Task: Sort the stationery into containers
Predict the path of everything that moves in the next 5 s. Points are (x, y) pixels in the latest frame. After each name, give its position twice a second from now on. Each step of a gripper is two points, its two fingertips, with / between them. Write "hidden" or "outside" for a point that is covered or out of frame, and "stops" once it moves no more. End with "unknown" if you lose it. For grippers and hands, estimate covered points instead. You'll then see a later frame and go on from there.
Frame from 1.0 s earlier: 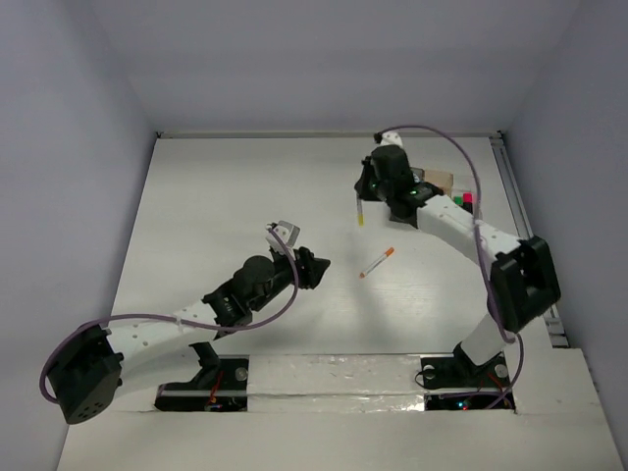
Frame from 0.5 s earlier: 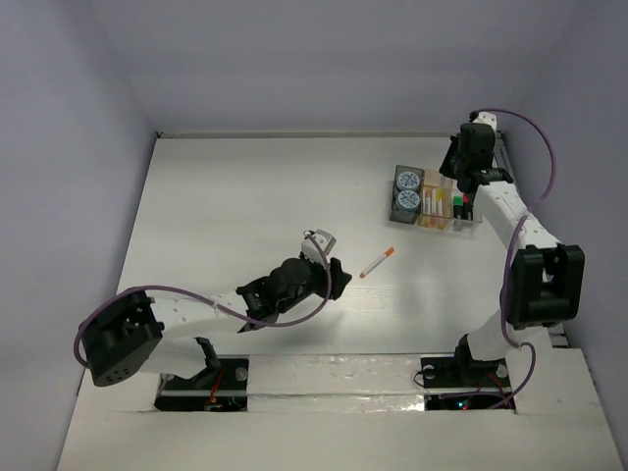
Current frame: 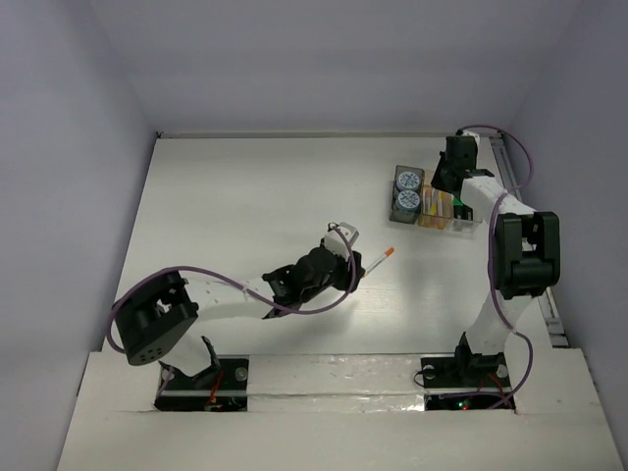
white marker with yellow cap: (436, 196) (428, 209) stops
white marker with orange cap: (377, 262) (377, 262) (377, 262) (377, 262) (379, 260) (434, 210) (447, 196) (446, 195) (446, 193) (440, 207) (440, 207)
robot's left gripper: (349, 262)/(364, 270) (354, 257)/(371, 267) (350, 252)/(366, 263) (367, 250)/(381, 260) (379, 252)/(381, 253) (421, 229)/(424, 231) (457, 176)/(460, 177) (449, 178)/(451, 179) (442, 178)/(447, 178) (433, 180)/(448, 182) (395, 135)/(421, 147)
robot's right gripper: (441, 182)/(443, 183) (428, 183)/(448, 191) (430, 176)/(449, 183) (424, 193)/(442, 199) (424, 193)/(441, 199) (449, 197)/(449, 197) (448, 204)/(448, 204) (442, 209)/(443, 208) (442, 208)/(443, 208) (441, 208)/(443, 208) (462, 202)/(482, 200)

